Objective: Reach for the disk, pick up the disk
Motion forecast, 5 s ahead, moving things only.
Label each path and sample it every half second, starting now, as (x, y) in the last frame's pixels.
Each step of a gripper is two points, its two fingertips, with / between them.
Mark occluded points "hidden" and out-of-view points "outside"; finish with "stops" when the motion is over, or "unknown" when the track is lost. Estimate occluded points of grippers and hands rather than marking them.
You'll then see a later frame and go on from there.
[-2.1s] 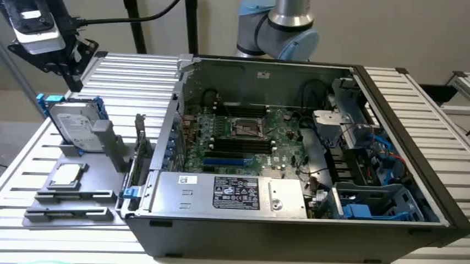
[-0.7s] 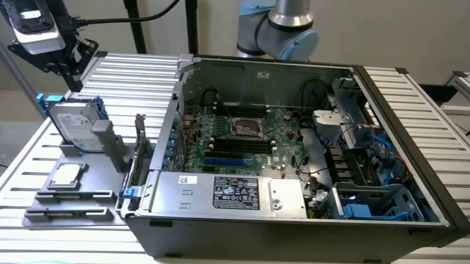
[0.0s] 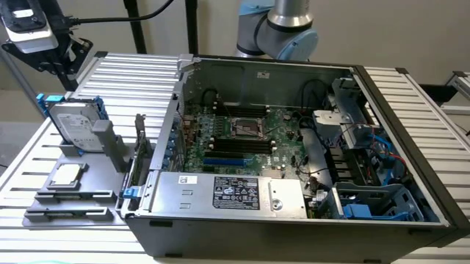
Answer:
black robot gripper: (70, 90)/(74, 89) (58, 88)/(62, 87) (49, 87)/(54, 86) (47, 87)/(52, 86) (45, 87)/(50, 86) stops

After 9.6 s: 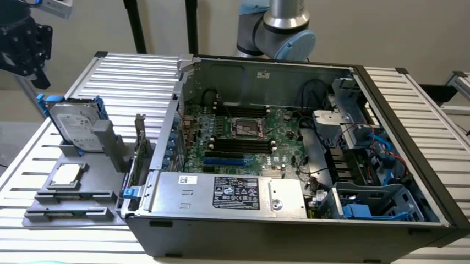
black robot gripper: (44, 88)/(47, 86) (45, 88)/(48, 86) (46, 88)/(49, 86) (48, 88)/(51, 85) (46, 91)/(53, 83) (43, 94)/(55, 81) (43, 97)/(57, 80) (45, 99)/(59, 83) (48, 102)/(62, 86) (50, 105)/(64, 89) (52, 108)/(66, 92)

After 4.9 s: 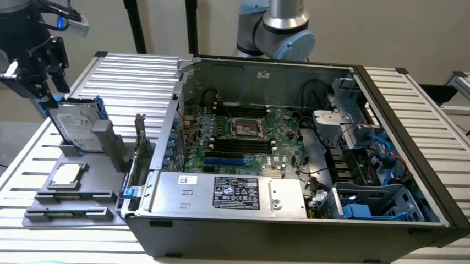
black robot gripper: (52, 108)/(65, 92) (53, 110)/(66, 95) (54, 113)/(68, 98) (55, 115)/(68, 100) (56, 118)/(68, 102) (56, 119)/(68, 103) (57, 119)/(69, 105) (58, 119)/(68, 107) (59, 119)/(67, 109) stops

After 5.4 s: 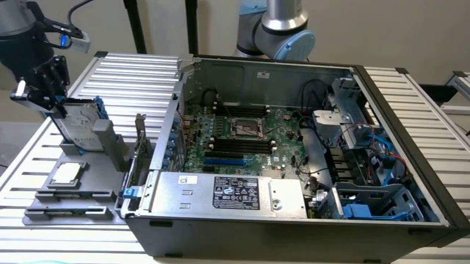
hard disk in blue caddy: (79, 125) (79, 125) (79, 125) (79, 125) (79, 125) (79, 125) (79, 125) (79, 125) (79, 124) (77, 120) (76, 115)
black robot gripper: (60, 118)/(64, 113) (60, 118)/(64, 113) (60, 118)/(64, 113) (60, 119)/(63, 113) (60, 119)/(63, 114) (60, 119)/(63, 114) (60, 120)/(63, 114) (60, 120)/(63, 114) (58, 118)/(62, 113) (56, 113)/(60, 108) (54, 107)/(57, 102)

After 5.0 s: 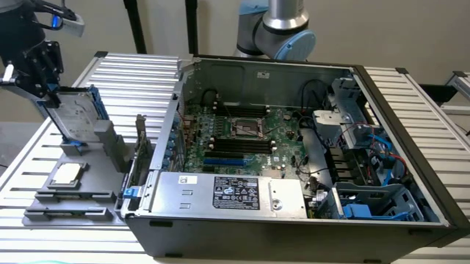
hard disk in blue caddy: (76, 115) (74, 107) (74, 99) (77, 89) (82, 79) (87, 69) (93, 59) (101, 52) (111, 47) (124, 48) (138, 50)
black robot gripper: (54, 107)/(57, 102) (50, 98)/(54, 93) (48, 88)/(53, 83) (51, 78)/(56, 73) (56, 68)/(60, 62) (62, 57)/(66, 51) (68, 45)/(72, 40) (77, 36)/(80, 30) (88, 31)/(90, 24) (101, 31)/(103, 24) (115, 33)/(117, 26)

